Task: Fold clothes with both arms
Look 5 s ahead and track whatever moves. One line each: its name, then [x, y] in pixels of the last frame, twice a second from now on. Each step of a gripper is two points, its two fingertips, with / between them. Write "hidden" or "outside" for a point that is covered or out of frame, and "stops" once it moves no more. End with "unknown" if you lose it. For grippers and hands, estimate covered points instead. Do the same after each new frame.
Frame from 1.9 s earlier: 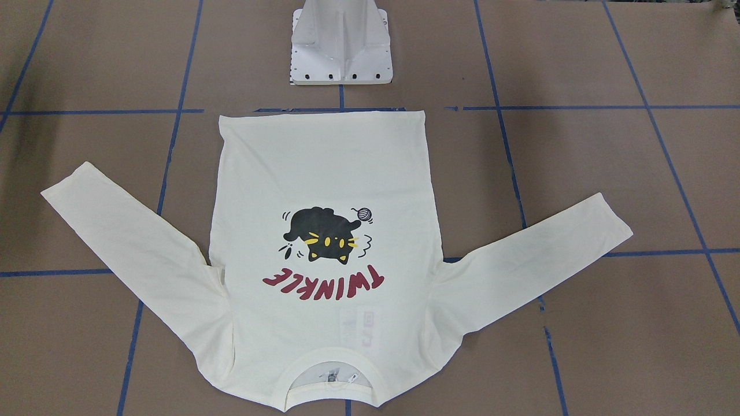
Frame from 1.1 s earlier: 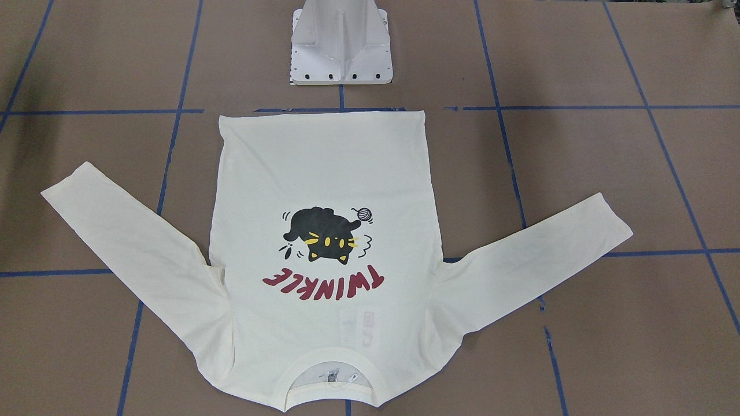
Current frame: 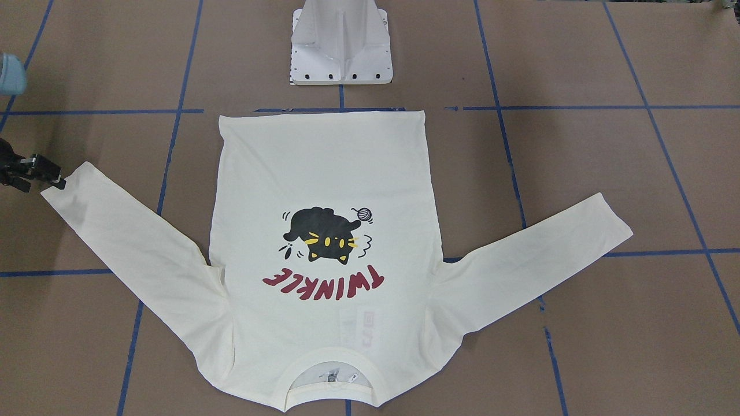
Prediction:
cream long-sleeve shirt: [328, 261] [329, 261] [329, 261] [332, 261] [344, 260] [355, 259] stops
robot's left gripper: outside outside outside outside outside outside outside outside/[738, 133] [719, 176]/[681, 171] [687, 205]/[652, 203] [665, 226]/[635, 226]
robot's right gripper: [65, 188]/[32, 191] [65, 196]/[38, 197] [57, 197]/[53, 197] [98, 196]/[98, 196] [235, 198]/[234, 198] [361, 139]/[360, 139] [419, 135]/[417, 135] [435, 144]/[412, 150] [403, 142]/[361, 151] [310, 174]/[267, 177] [210, 202]/[167, 203]

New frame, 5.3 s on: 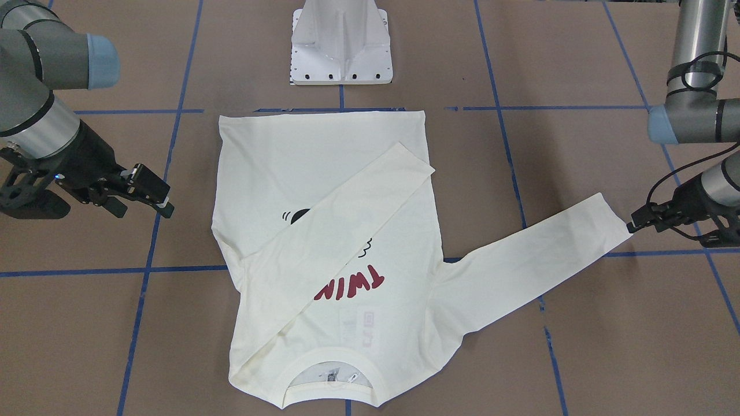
cream long-sleeve shirt: [360, 257] [360, 257] [360, 257] [360, 257] [360, 257] [358, 257] [343, 257] [330, 258] stops
robot's left gripper: [655, 229]/[628, 230] [639, 228]/[615, 228] [634, 227]/[613, 227] [632, 227]/[615, 228] [623, 228]/[621, 228] [584, 218]/[584, 217] [408, 176]/[408, 176] [266, 150]/[266, 150] [230, 158]/[228, 158] [238, 161]/[210, 159] [300, 159]/[273, 154]
robot's right gripper: [171, 214]/[128, 215] [160, 217]/[116, 217] [155, 212]/[112, 212] [154, 210]/[111, 210] [147, 204]/[105, 204] [136, 205]/[93, 205] [87, 208]/[42, 209] [66, 208]/[21, 209] [64, 209]/[18, 209] [69, 205]/[25, 205] [166, 169]/[127, 165]

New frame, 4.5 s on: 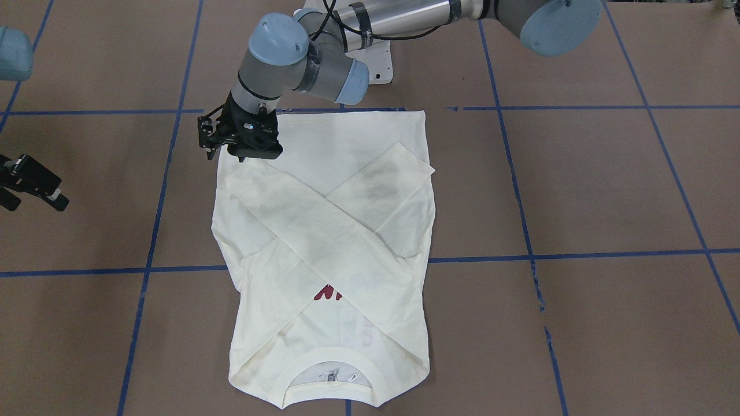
robot's left gripper: [239, 161]/[210, 159] [303, 158]/[275, 154] [345, 165]/[319, 160] [349, 167]/[322, 162] [349, 167]/[322, 162] [352, 168]/[324, 163] [359, 169]/[332, 165] [391, 146]/[365, 145] [413, 123]/[391, 128] [433, 120]/[414, 126] [432, 115]/[414, 120]
robot's right gripper: [71, 205]/[27, 204] [169, 168]/[131, 164] [242, 134]/[210, 126] [239, 131]/[211, 120] [230, 129]/[208, 118] [229, 126]/[218, 121] [226, 123]/[225, 123] [230, 119]/[230, 119] stops

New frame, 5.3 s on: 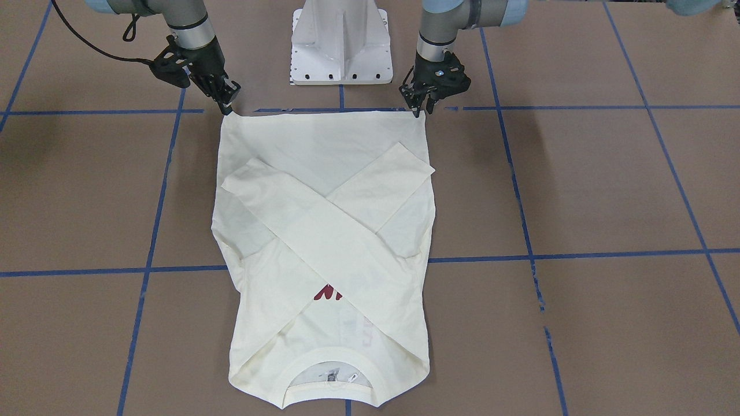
cream long-sleeve shirt: [327, 255] [327, 255] [327, 254] [328, 245] [328, 235] [332, 269] [333, 281] [332, 285] stops
robot's left gripper: [429, 113]/[415, 117] [425, 112]/[415, 114] [419, 108]/[419, 108] [414, 83]/[413, 83] [422, 98]/[421, 98] [447, 162]/[447, 162] [452, 232]/[452, 232] [465, 287]/[465, 287] [474, 299]/[468, 302] [473, 295]/[456, 300] [465, 282]/[447, 286]
robot's right gripper: [228, 115]/[228, 115] [229, 115]/[229, 115] [229, 114]/[229, 114] [223, 97]/[223, 97] [217, 120]/[216, 120] [213, 212]/[213, 212] [216, 296]/[216, 296] [203, 328]/[203, 328] [209, 335]/[207, 334] [224, 322]/[201, 307] [220, 248]/[197, 233]

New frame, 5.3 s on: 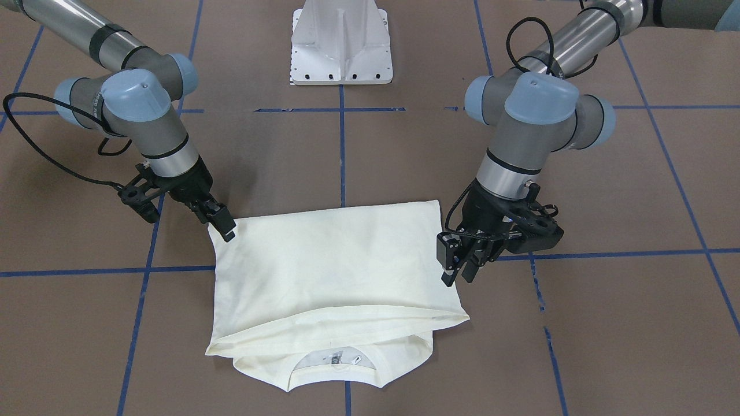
cream long-sleeve shirt: [333, 289] [328, 287] [323, 285] [305, 267] [253, 204] [244, 184] [240, 170] [239, 165] [239, 165] [245, 173] [270, 204]
robot's left gripper: [465, 280]/[446, 283] [464, 279]/[445, 282] [463, 278]/[444, 282] [462, 277]/[442, 280] [425, 241]/[407, 242] [377, 182]/[357, 184] [371, 170]/[349, 175] [370, 174]/[349, 180] [361, 171]/[347, 175] [354, 174]/[353, 174] [384, 229]/[383, 229]
robot's right gripper: [230, 240]/[208, 223] [228, 242]/[208, 226] [215, 230]/[212, 228] [198, 196]/[198, 196] [191, 98]/[190, 98] [208, 47]/[203, 45] [205, 90]/[182, 78] [196, 121]/[170, 106] [193, 126]/[166, 112] [194, 124]/[167, 110] [200, 125]/[173, 112]

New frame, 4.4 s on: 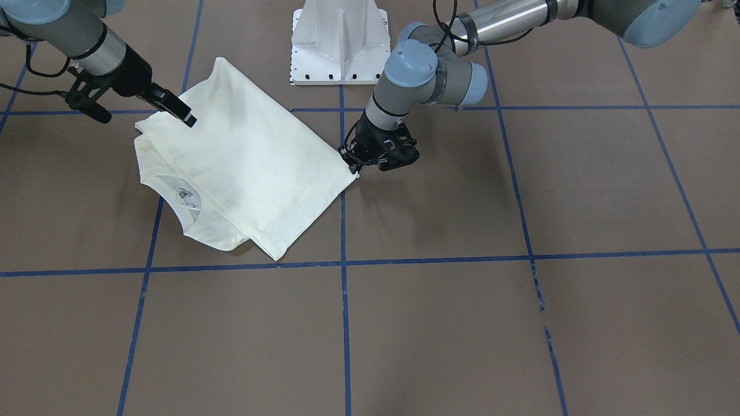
cream long-sleeve shirt: [239, 165] [264, 196] [289, 228] [308, 251] [309, 253] [309, 253] [309, 253] [309, 253] [308, 253] [308, 253] [303, 245]
robot's left gripper: [356, 171]/[350, 173] [375, 210]/[374, 210] [380, 305]/[380, 305] [372, 316]/[368, 317] [403, 258]/[385, 259] [404, 253]/[386, 254] [403, 252]/[386, 253] [403, 252]/[386, 253] [402, 252]/[385, 253] [403, 251]/[385, 252] [402, 225]/[385, 227]
robot's right gripper: [194, 125]/[166, 111] [199, 124]/[171, 111] [207, 128]/[180, 116] [219, 144]/[191, 132] [250, 147]/[223, 137] [278, 159]/[254, 143] [278, 168]/[256, 151] [276, 174]/[254, 157] [274, 173]/[258, 160] [267, 165]/[265, 164] [259, 154]/[257, 152]

